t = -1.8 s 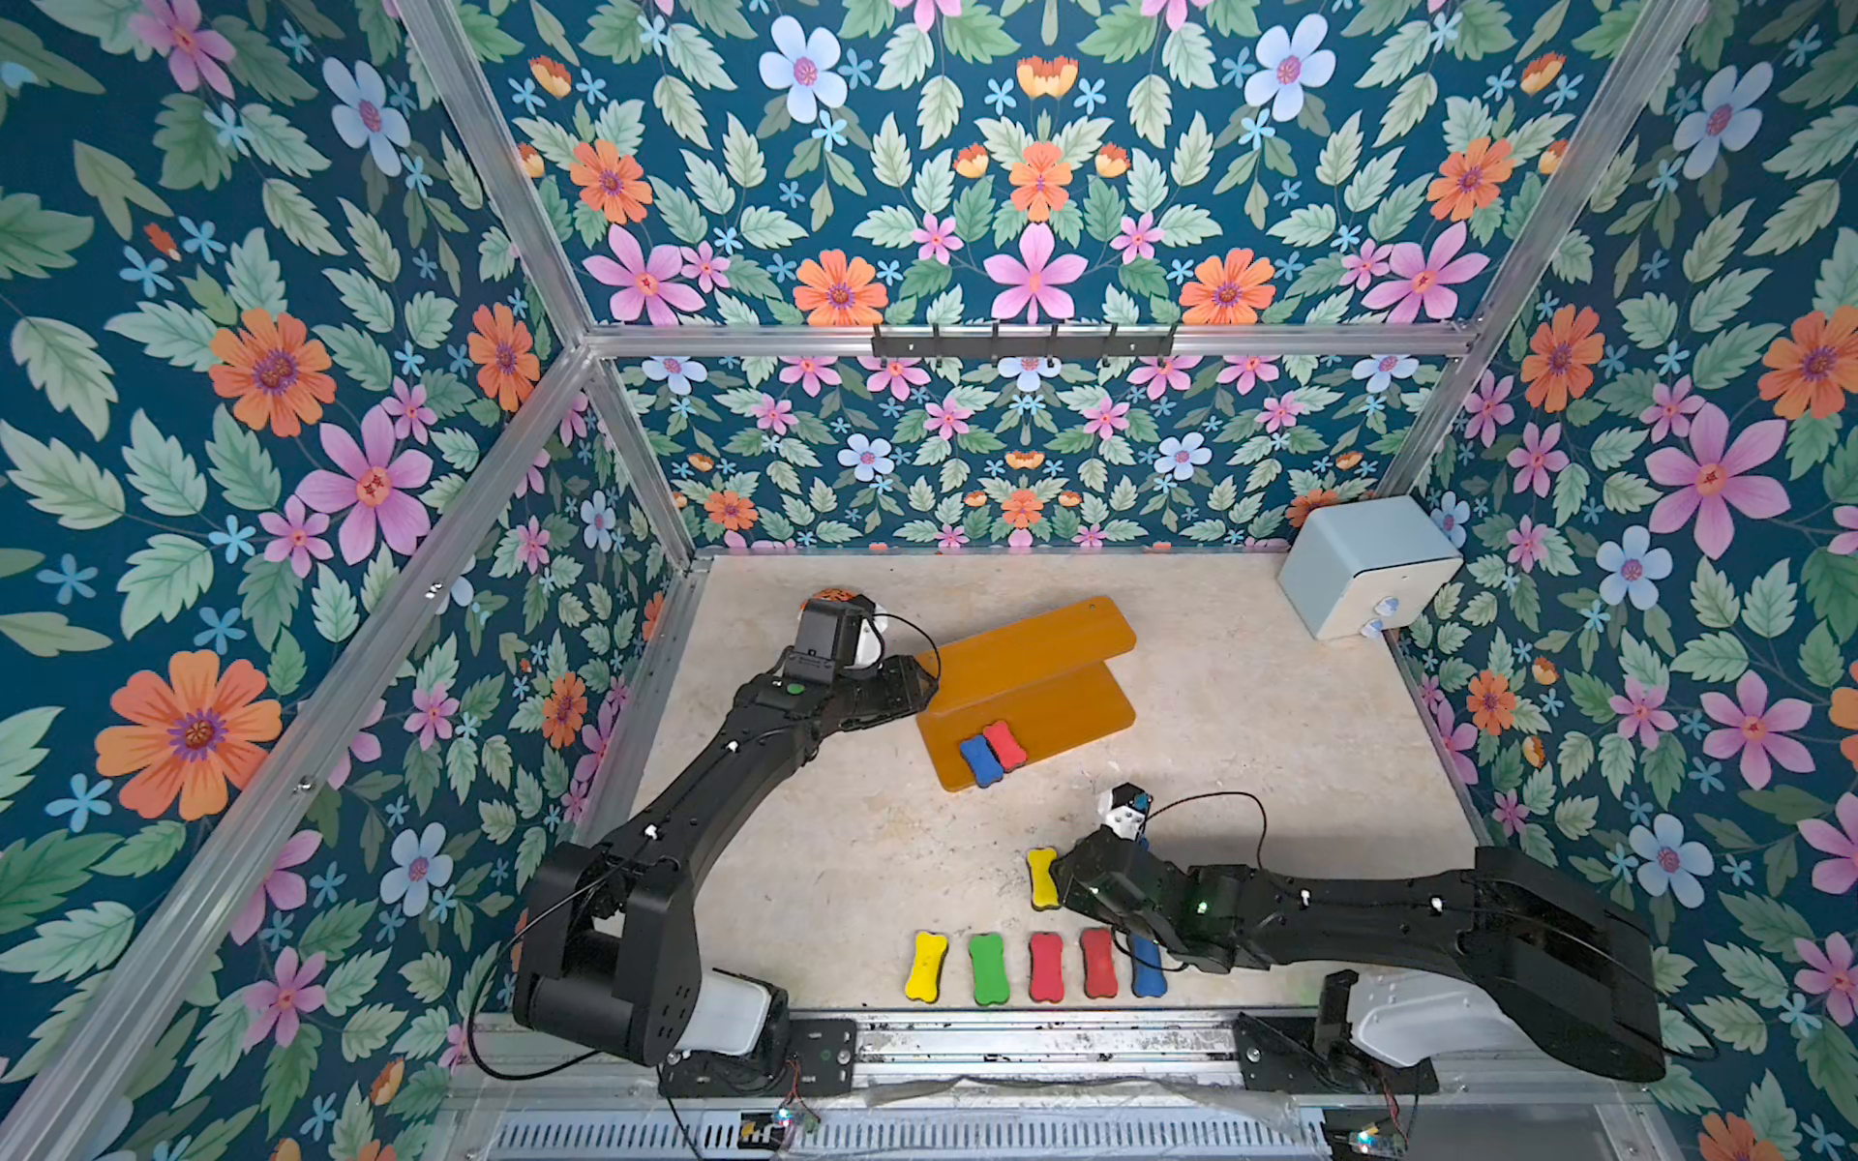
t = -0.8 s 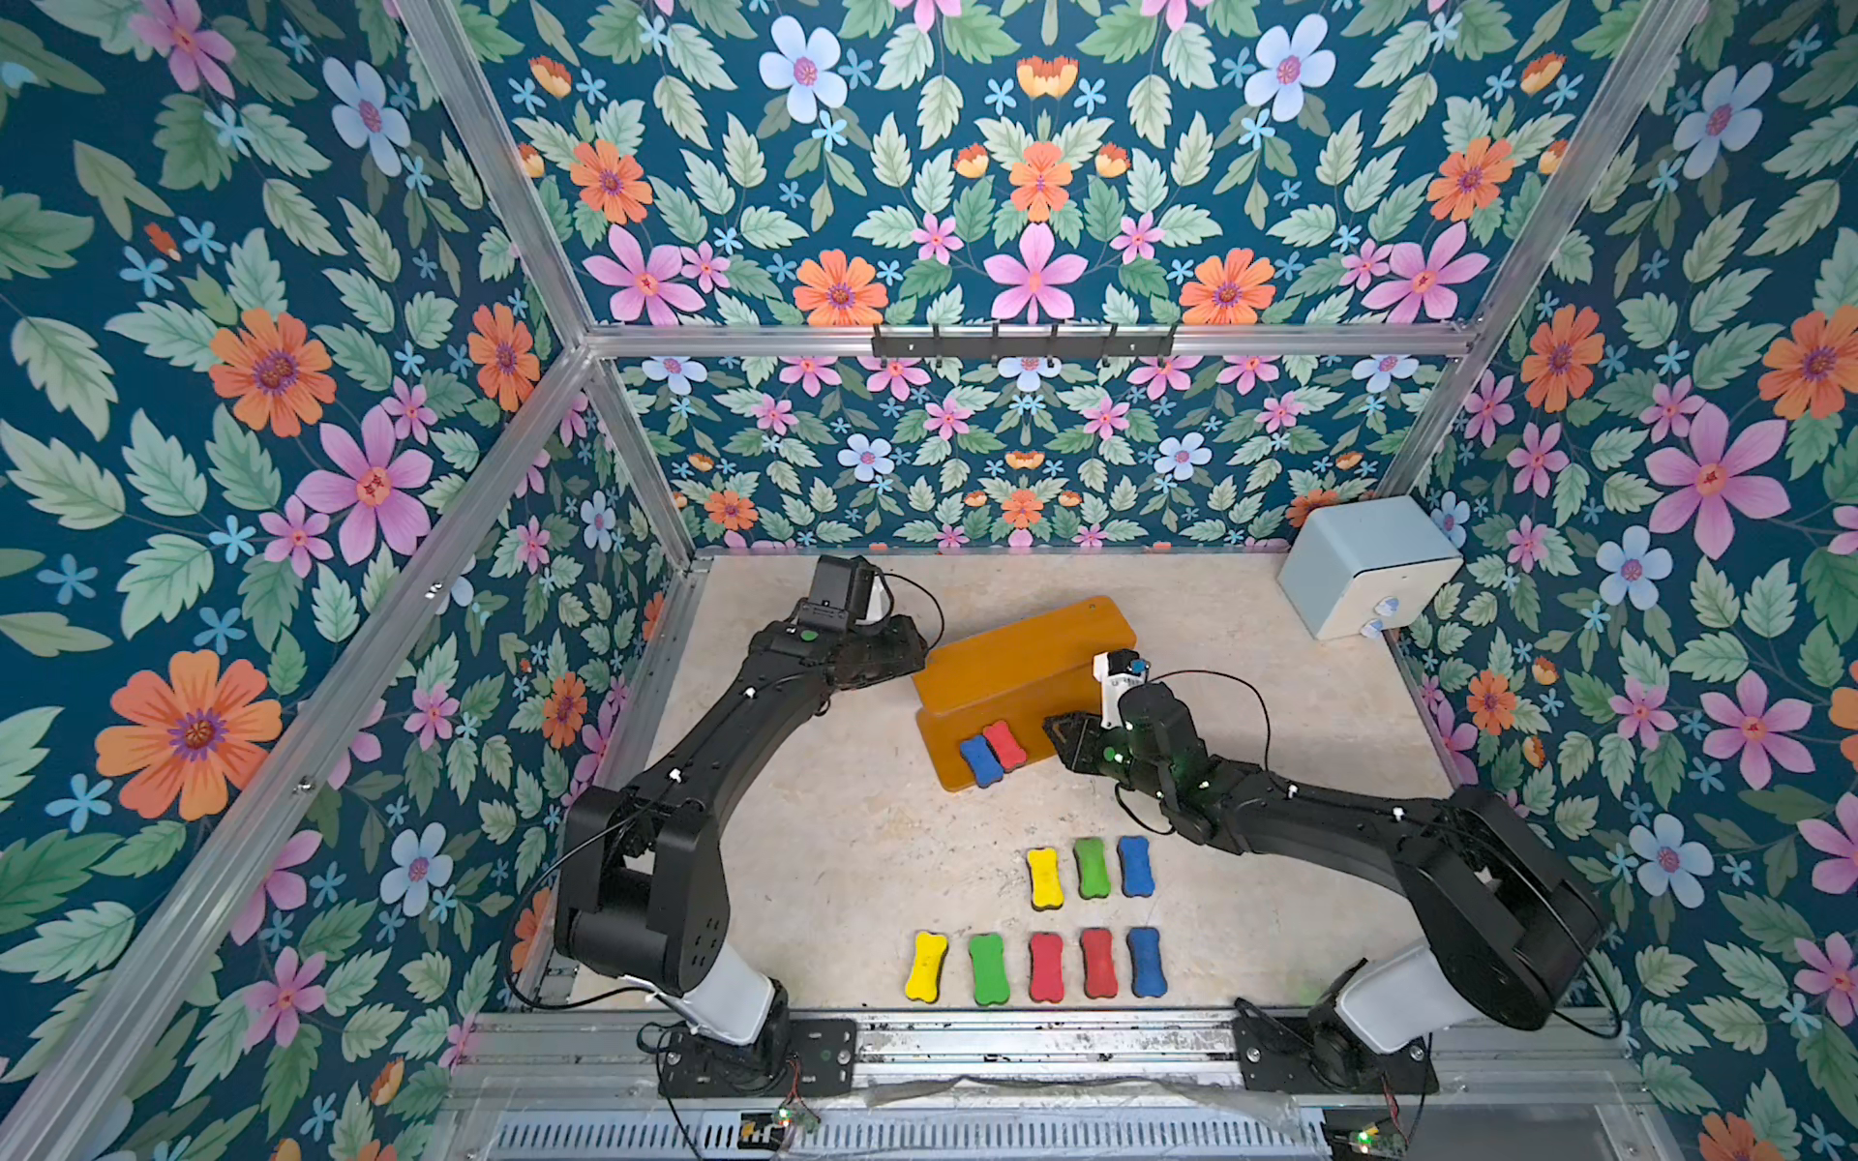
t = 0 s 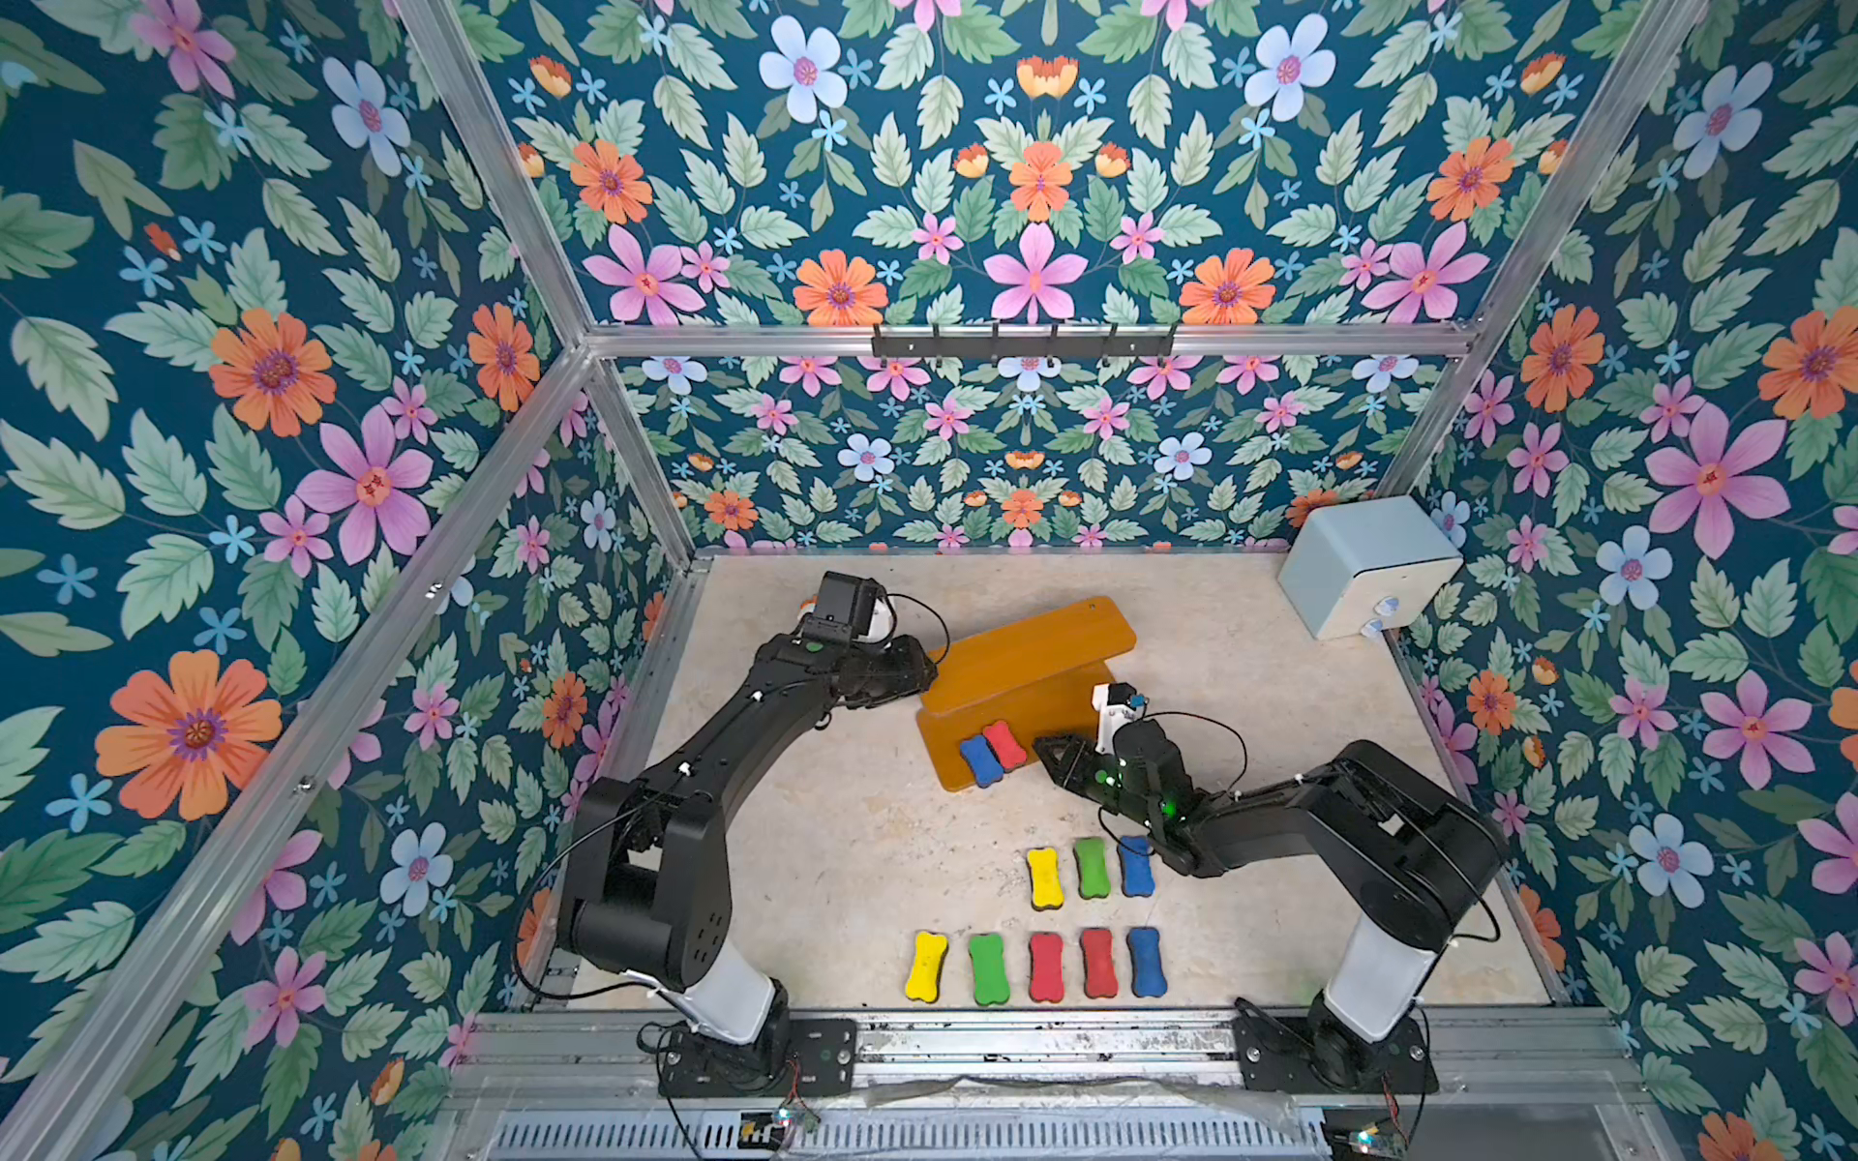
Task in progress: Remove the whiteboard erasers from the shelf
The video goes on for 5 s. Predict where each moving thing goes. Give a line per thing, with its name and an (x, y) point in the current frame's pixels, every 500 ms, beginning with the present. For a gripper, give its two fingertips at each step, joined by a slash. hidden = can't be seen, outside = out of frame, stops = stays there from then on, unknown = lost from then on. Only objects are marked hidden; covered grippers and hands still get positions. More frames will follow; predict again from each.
red whiteboard eraser: (1004, 743) (1004, 743) (1003, 745) (1002, 744) (1007, 748) (995, 795) (985, 839) (987, 862) (984, 867) stops
robot's right gripper: (1035, 742)/(1044, 746) (1020, 738)/(1032, 744) (1010, 737)/(1024, 744) (1011, 741)/(1017, 744) (1020, 745)/(1021, 746) (1017, 769)/(1018, 770) (995, 842)/(997, 843) (1001, 865)/(1003, 866) (994, 865)/(996, 866) stops

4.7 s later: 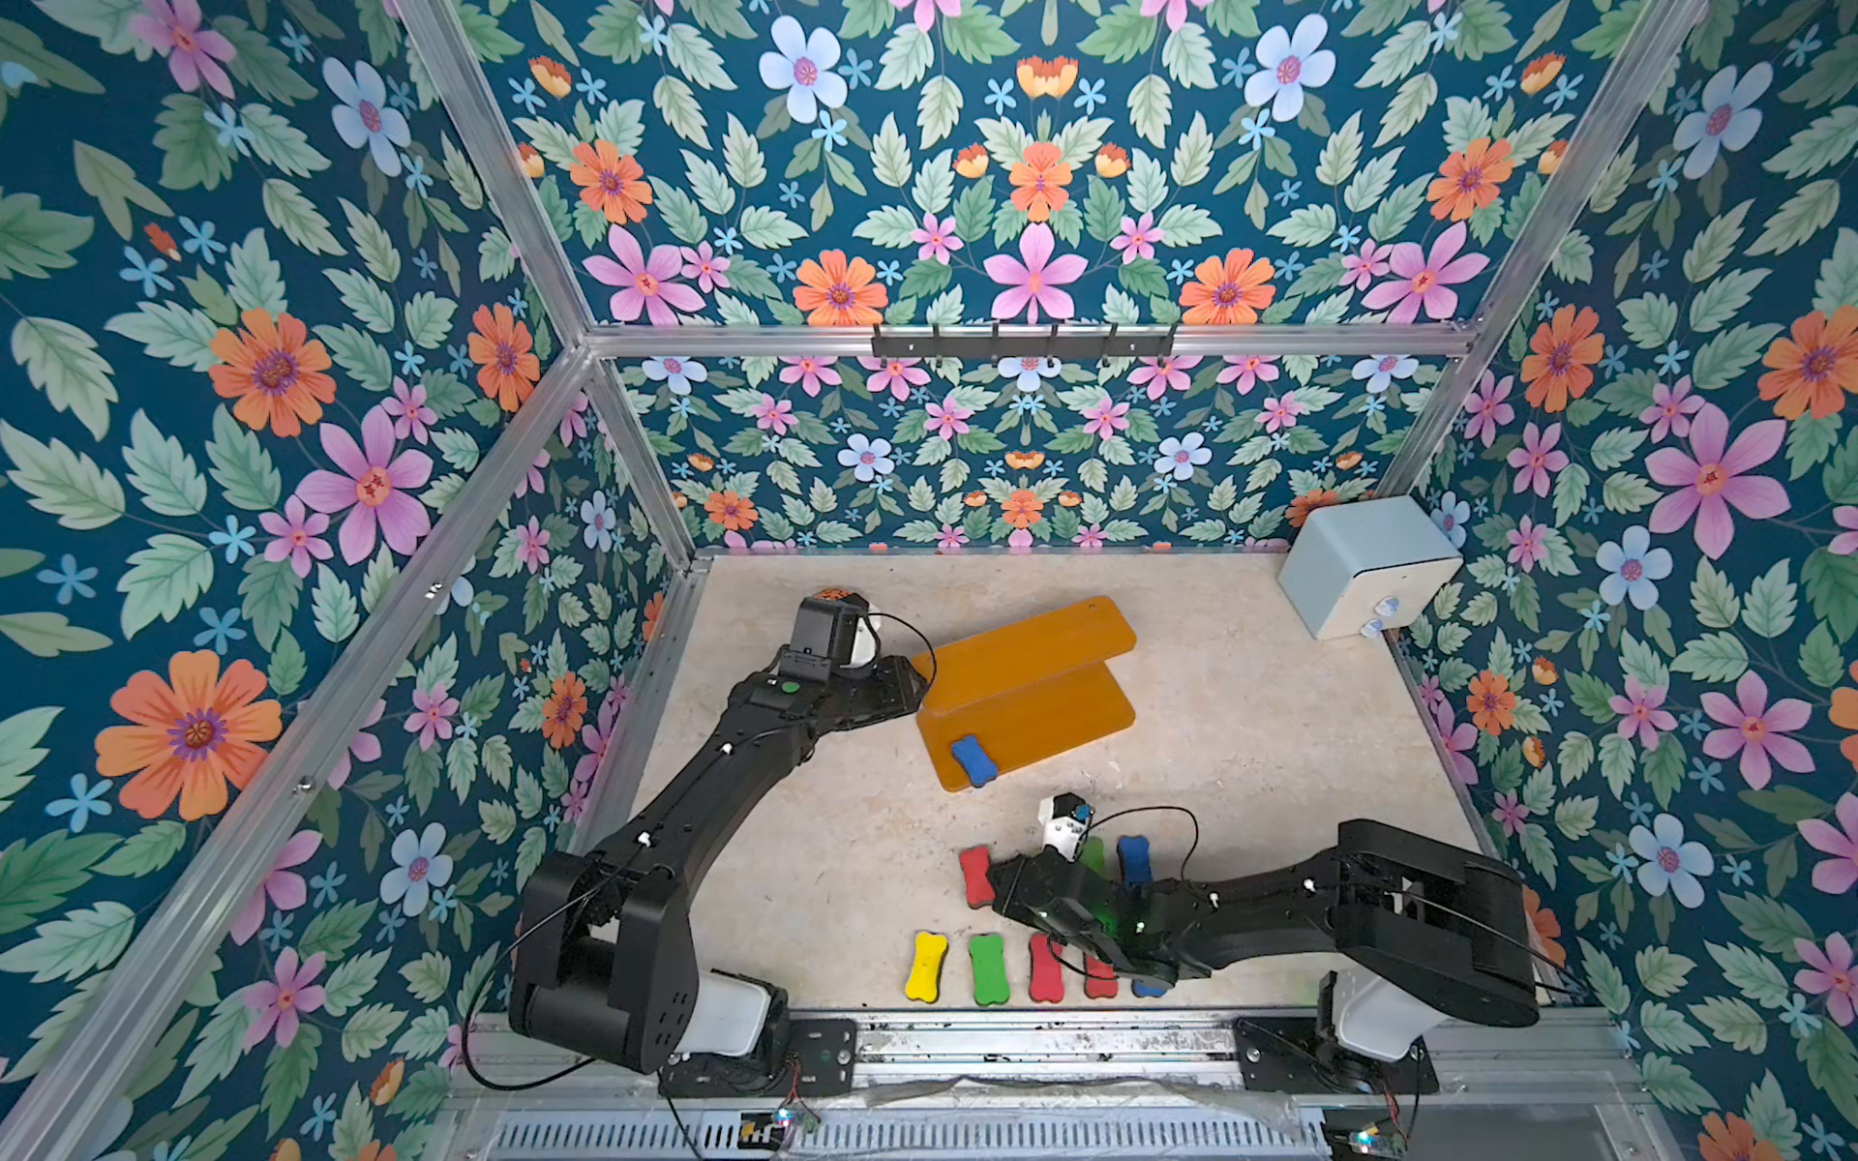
robot's right gripper: (990, 871)/(994, 873) (991, 879)/(997, 881) (943, 862)/(988, 861) (966, 867)/(1013, 859) (963, 846)/(1010, 841) (1009, 771)/(1037, 776) (993, 755)/(1012, 759) (988, 754)/(1007, 759) (982, 752)/(1001, 756) (981, 756)/(998, 760) (969, 765)/(985, 768)

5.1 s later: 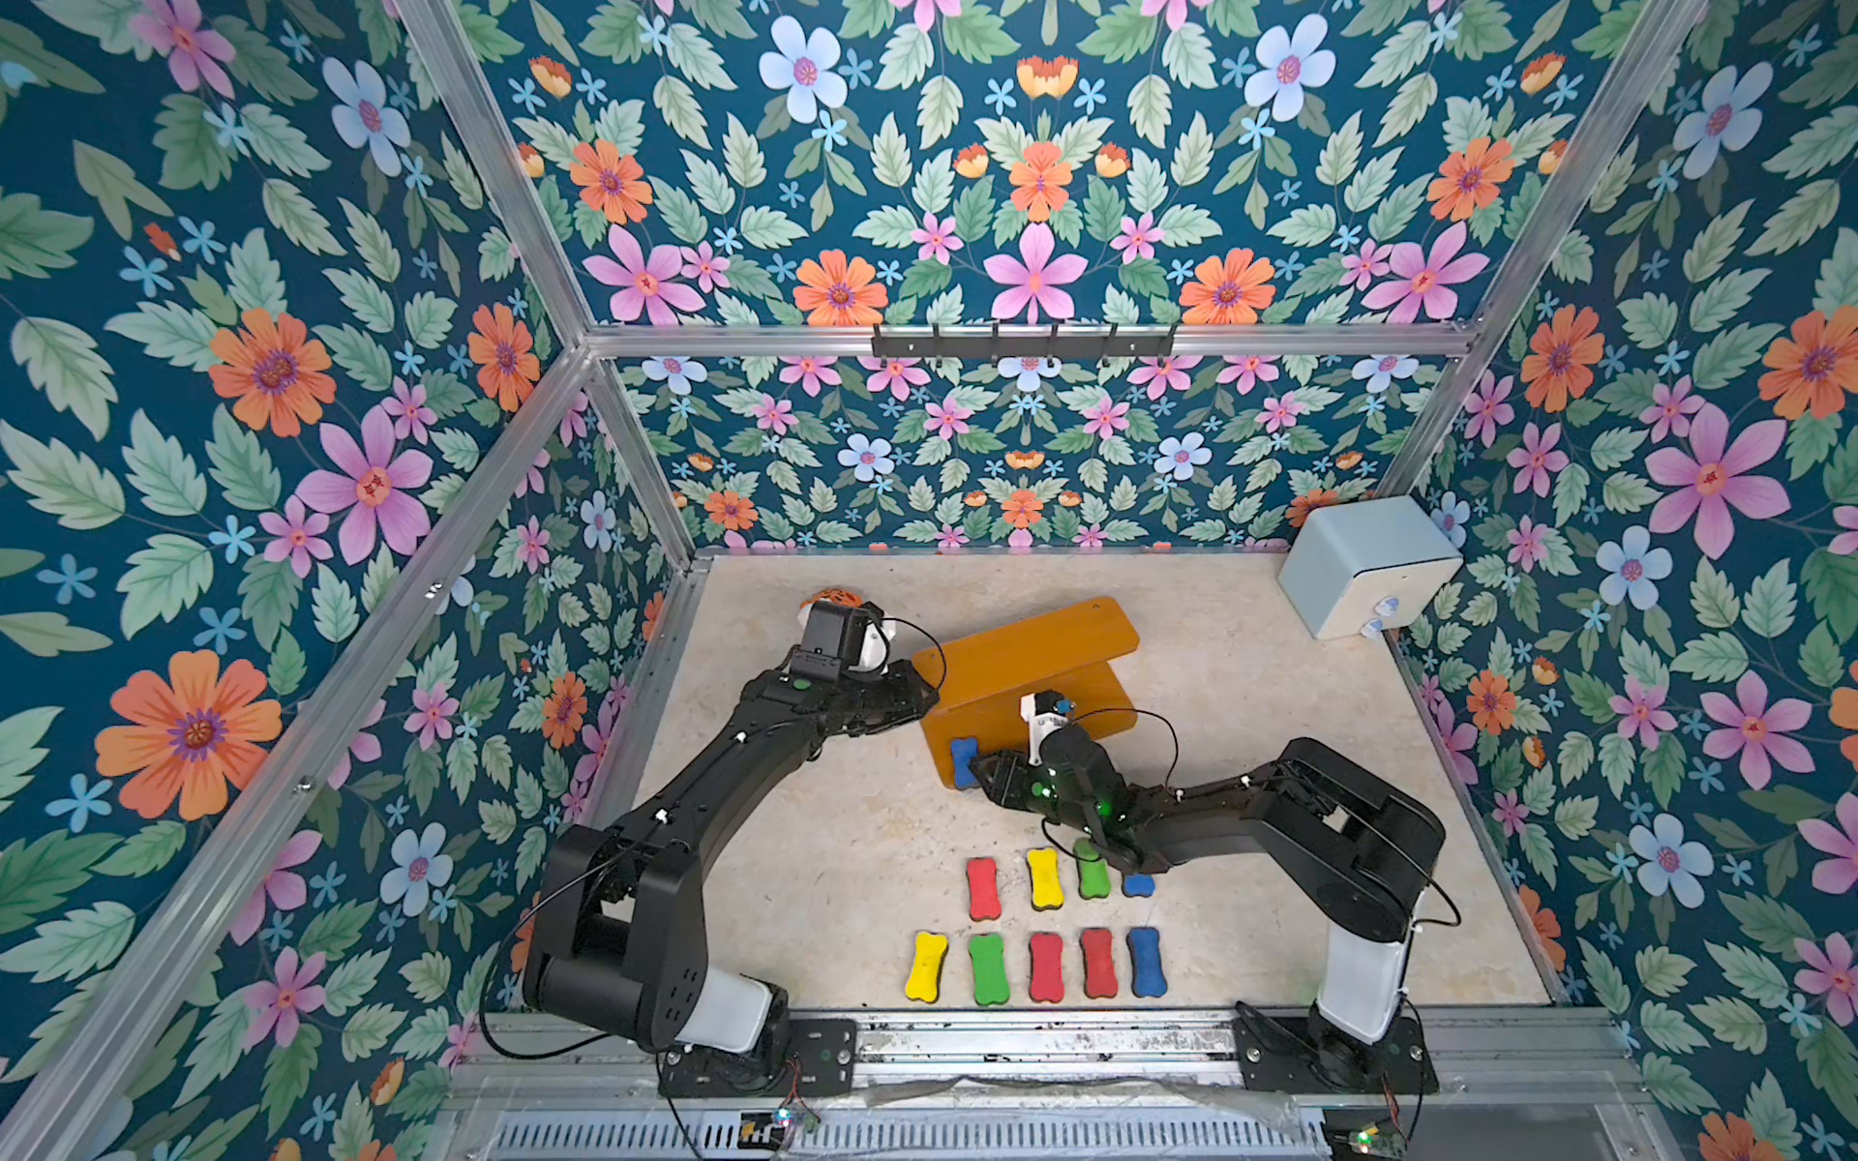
blue whiteboard eraser: (964, 763) (964, 763) (964, 763) (964, 763) (962, 766) (951, 784) (931, 827) (929, 857) (930, 871) stops
robot's left gripper: (921, 702)/(936, 697) (921, 702)/(936, 697) (920, 703)/(936, 698) (921, 704)/(936, 698) (918, 701)/(936, 695) (898, 714)/(919, 709) (879, 725)/(900, 720) stops
robot's right gripper: (972, 761)/(988, 765) (971, 753)/(986, 757) (970, 755)/(984, 759) (972, 755)/(981, 758) (974, 755)/(977, 756) (967, 764)/(969, 765) (946, 818)/(947, 818) (949, 849)/(950, 850) (945, 866)/(948, 867) (943, 869)/(952, 872) (925, 844)/(940, 848)

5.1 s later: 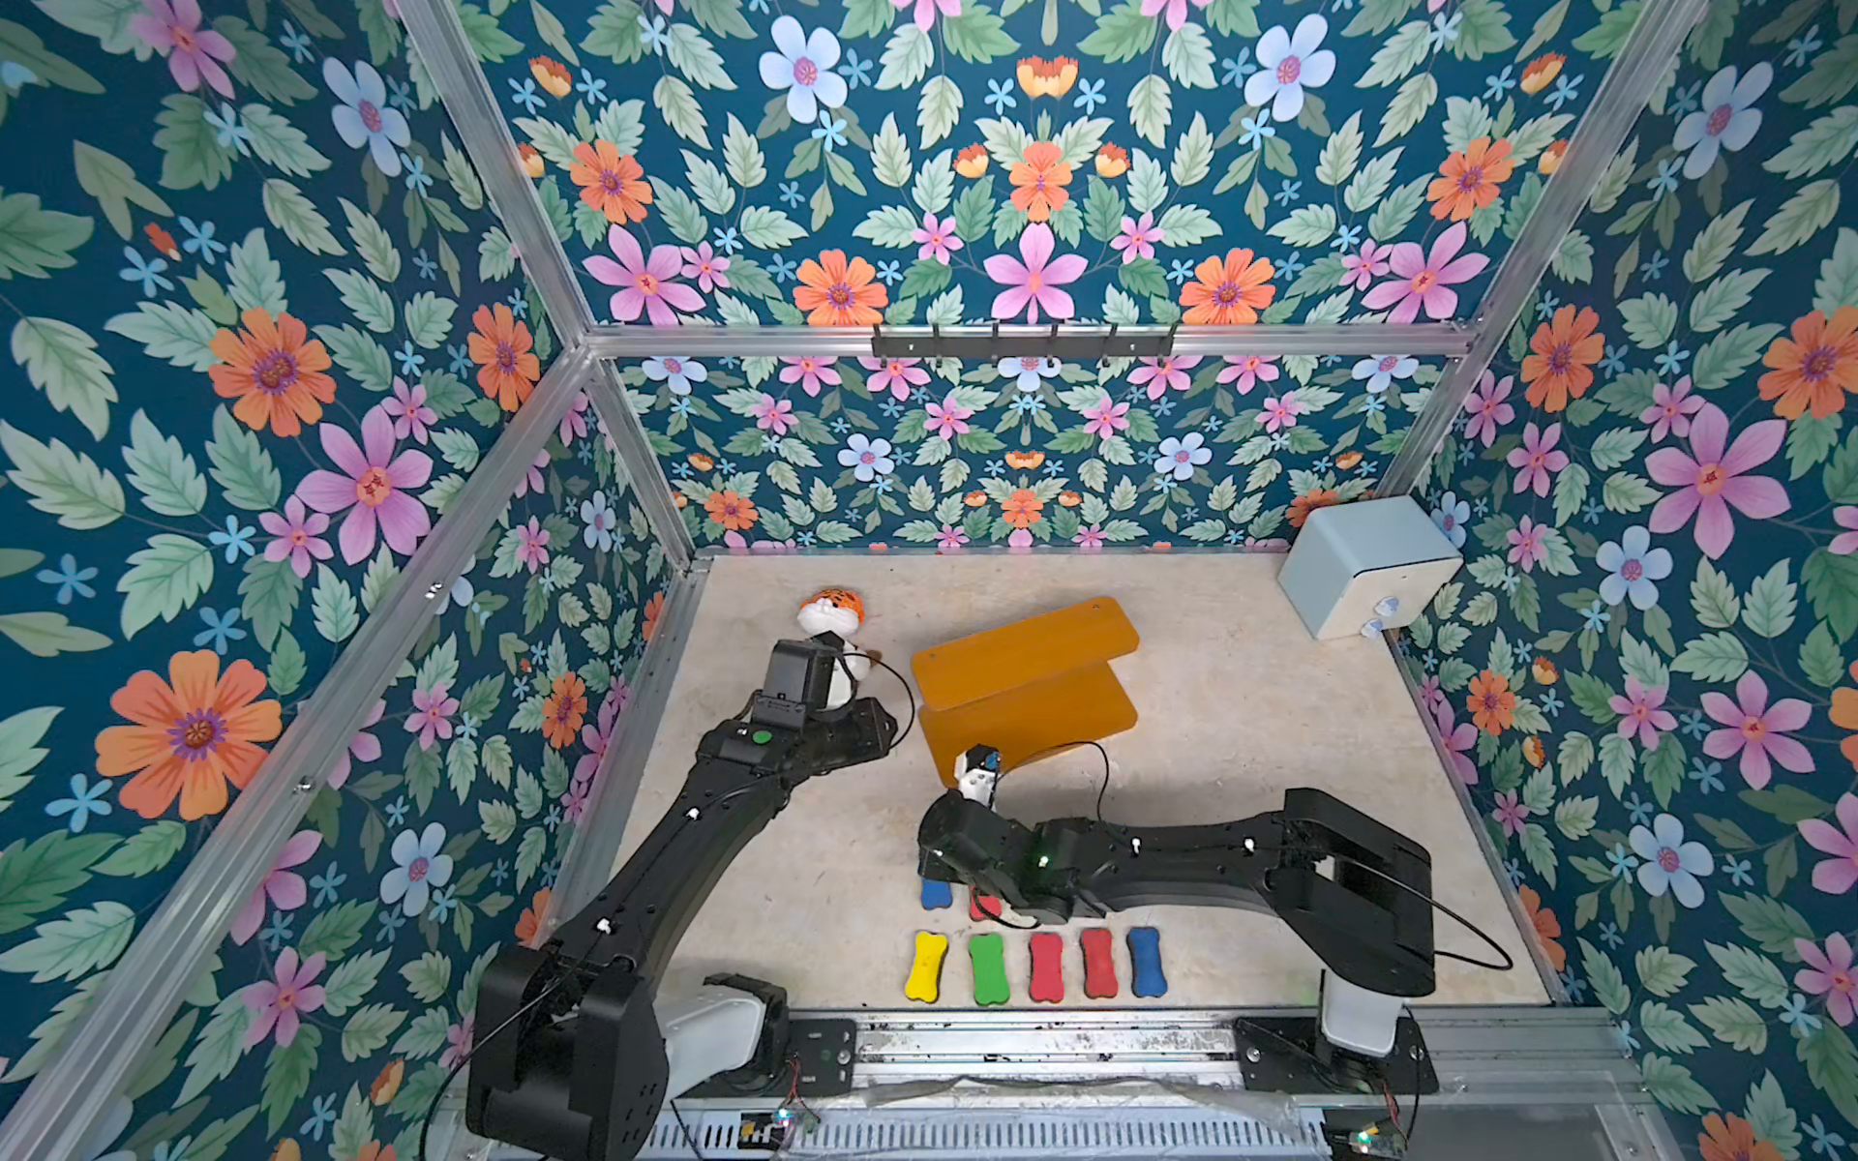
robot's left gripper: (873, 732)/(894, 726) (860, 735)/(883, 730) (857, 736)/(879, 731) (855, 738)/(878, 733) (855, 740)/(878, 734) (846, 729)/(873, 723) (775, 723)/(848, 702) (749, 749)/(822, 740) (743, 712)/(812, 702) (747, 716)/(817, 711) (730, 711)/(800, 700)
robot's right gripper: (921, 834)/(937, 837) (908, 820)/(933, 818) (906, 838)/(931, 835) (905, 848)/(930, 843) (904, 846)/(930, 842) (909, 830)/(935, 826) (1079, 734)/(1147, 732) (1281, 721)/(1362, 744) (1281, 716)/(1358, 736) (1290, 700)/(1361, 723) (1283, 698)/(1353, 718)

